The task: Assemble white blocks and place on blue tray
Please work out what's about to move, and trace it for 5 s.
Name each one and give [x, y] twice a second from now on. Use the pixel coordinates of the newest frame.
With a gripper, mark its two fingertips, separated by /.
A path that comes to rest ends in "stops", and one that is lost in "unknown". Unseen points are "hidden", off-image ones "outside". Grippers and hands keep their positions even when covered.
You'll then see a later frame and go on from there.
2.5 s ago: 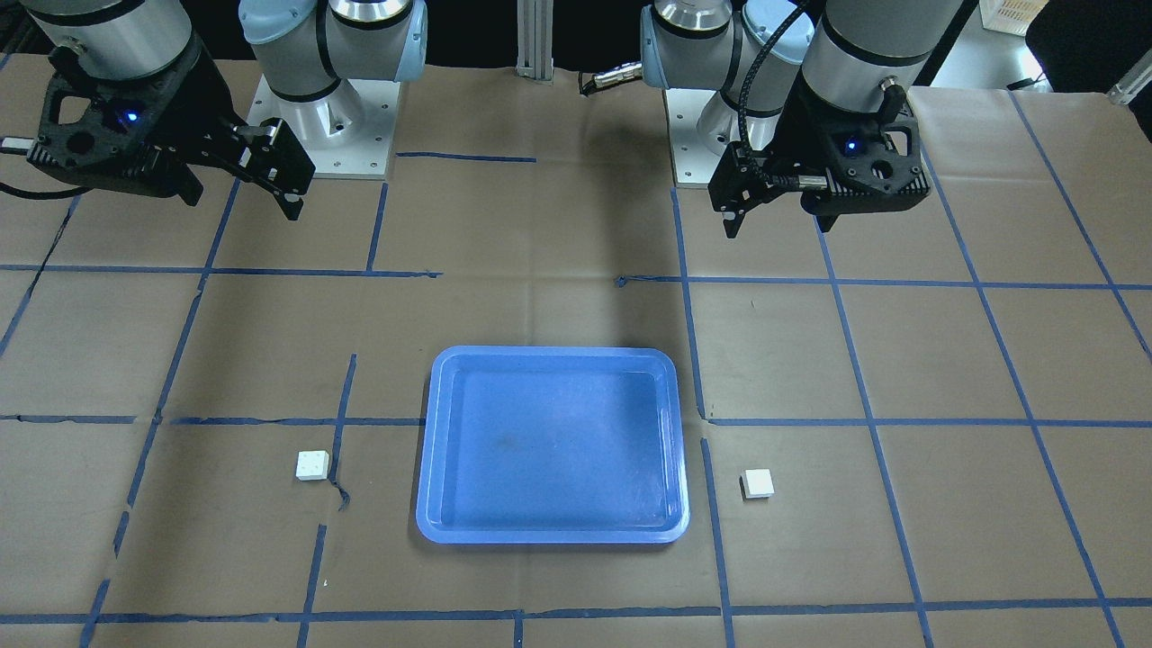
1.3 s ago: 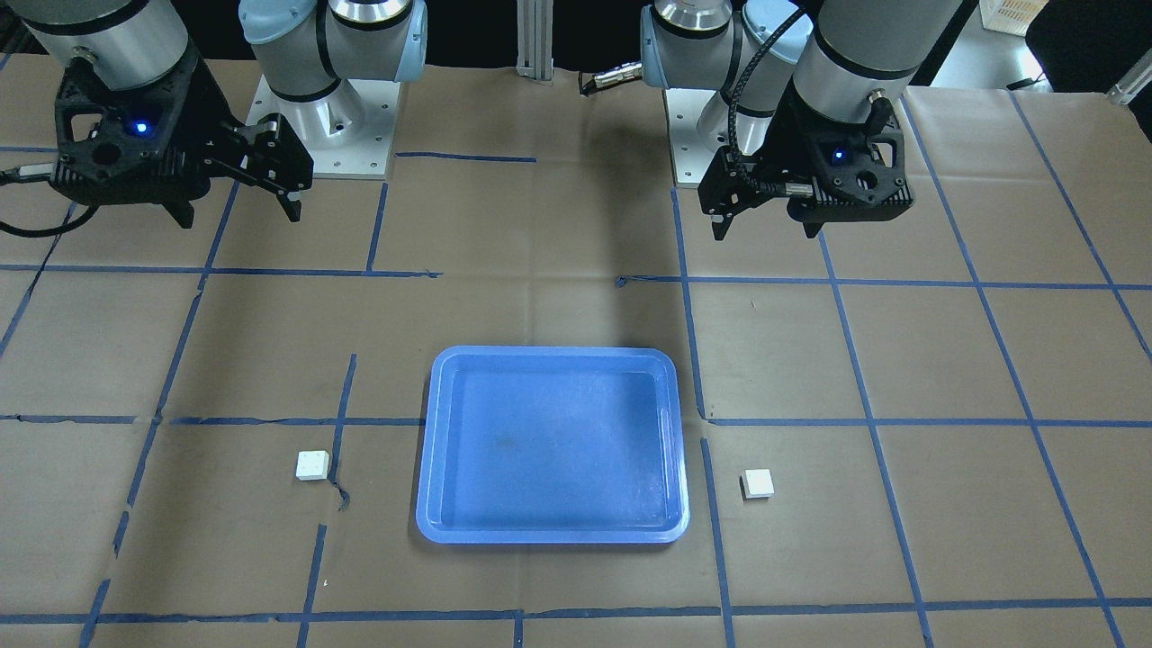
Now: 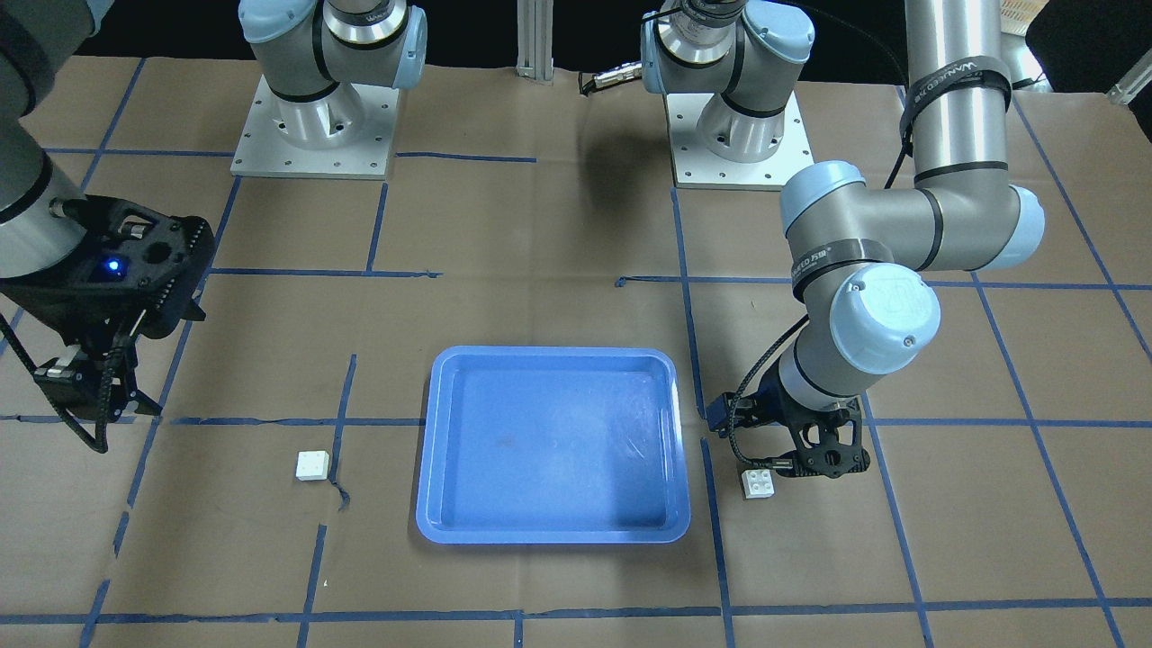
white block: [313, 464] [313, 464] [313, 464] [313, 464] [313, 464] [313, 462] [313, 460] [310, 458] [297, 452] [283, 447] [274, 443]
white block: [758, 482] [758, 482] [758, 482] [759, 483] [763, 486] hidden hidden hidden hidden hidden [549, 427]
robot's left gripper: [788, 425]/[721, 430] [780, 453]/[717, 459] [785, 466]/[724, 473] [783, 474]/[730, 480] [768, 480]/[744, 482] [761, 477]/[735, 479] [664, 449]/[637, 447] [588, 413]/[562, 407] [578, 415]/[563, 396] [562, 437]/[557, 414] [553, 440]/[550, 417]
robot's right gripper: [201, 320]/[157, 404] [208, 364]/[180, 450] [262, 395]/[248, 473] [297, 411]/[292, 481] [309, 416]/[307, 482] [312, 417]/[311, 482] [316, 428]/[316, 477] [313, 448]/[312, 473] [285, 447]/[280, 474] [279, 432]/[269, 460] [285, 429]/[275, 457]

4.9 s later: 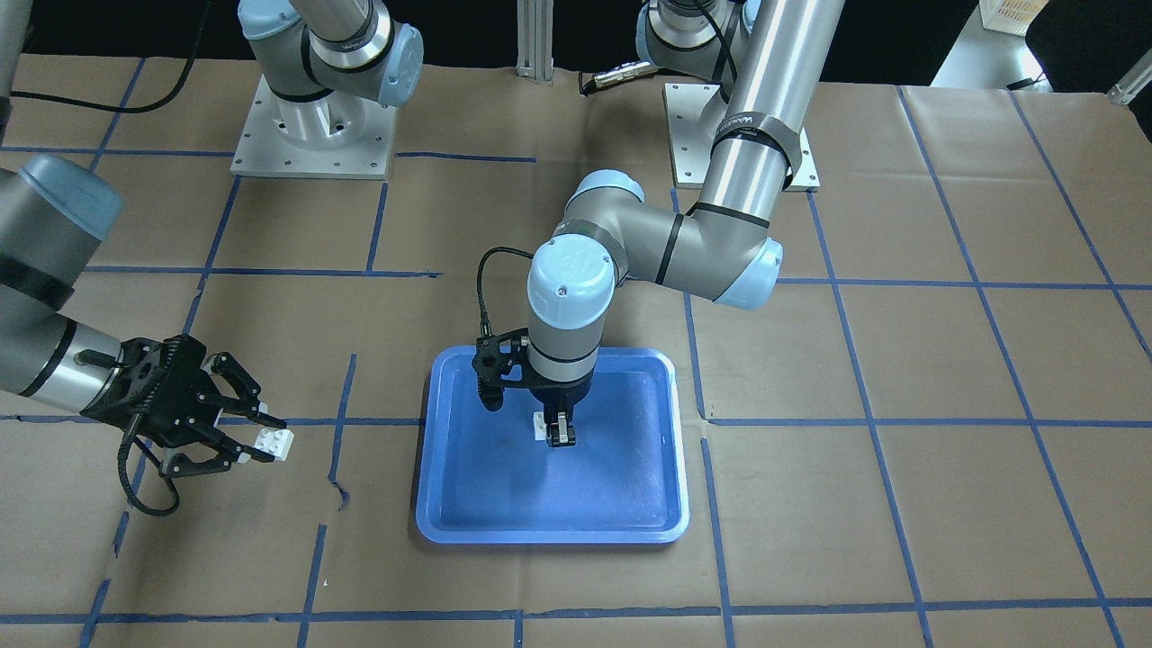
white block: [274, 443] [275, 442] [277, 441] [309, 439] [359, 437] [409, 435] [463, 437] [519, 442] [532, 438] stops
robot's left gripper: [553, 440]/[550, 417] [563, 443]/[561, 421] [569, 447]/[566, 419] [578, 458]/[568, 398] [641, 415]/[618, 350] [750, 331]/[702, 268] [834, 261]/[757, 216] [887, 217]/[795, 196] [867, 211]/[777, 210] [822, 209]/[731, 208] [819, 201]/[728, 199]
robot's right gripper: [284, 430]/[274, 457] [286, 428]/[276, 456] [287, 428]/[277, 456] [288, 428]/[278, 456] [310, 428]/[301, 455] [398, 423]/[394, 449] [488, 431]/[486, 457] [528, 433]/[526, 456] [537, 427]/[536, 450] stops

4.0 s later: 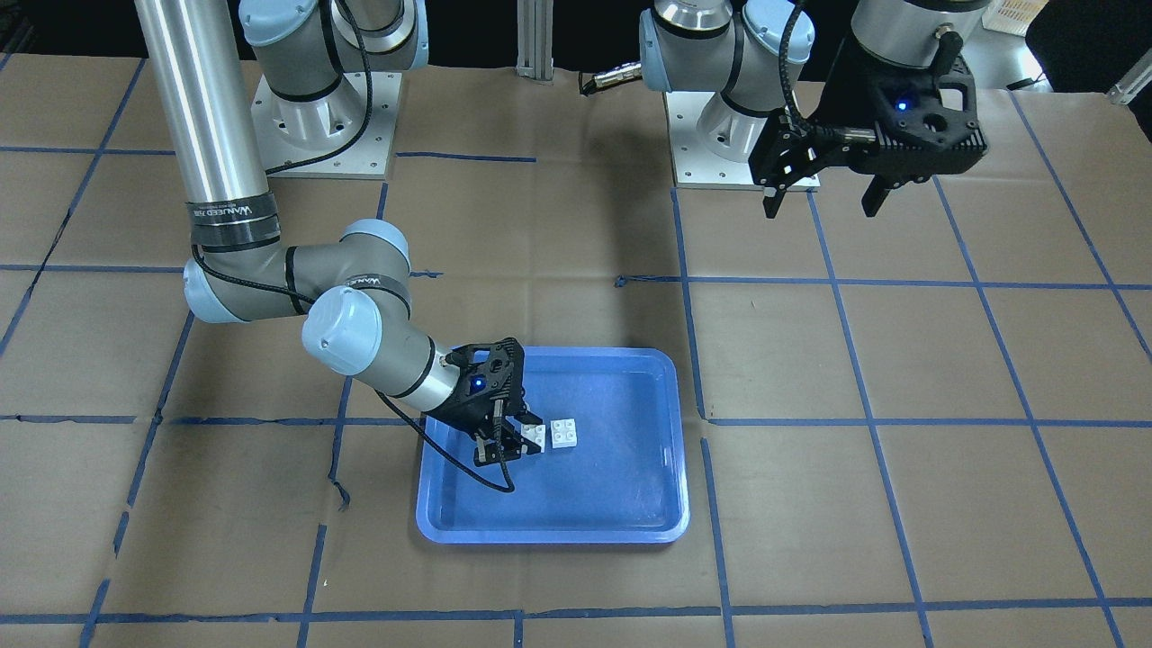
robot's left gripper: [863, 211]/[772, 211] [821, 208]/[731, 207] [819, 200]/[728, 198] [821, 198]/[730, 196] stops

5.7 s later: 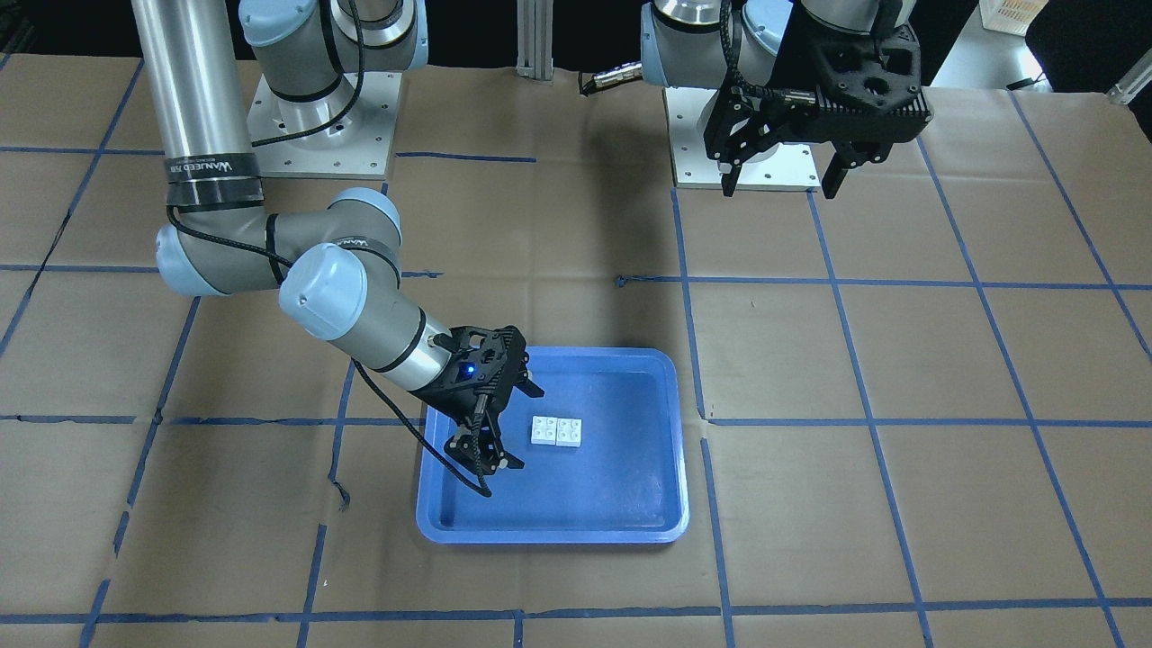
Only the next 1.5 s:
robot's right gripper: [536, 399]/[516, 464] [462, 385]/[421, 447] [391, 345]/[327, 391] [326, 305]/[242, 317]

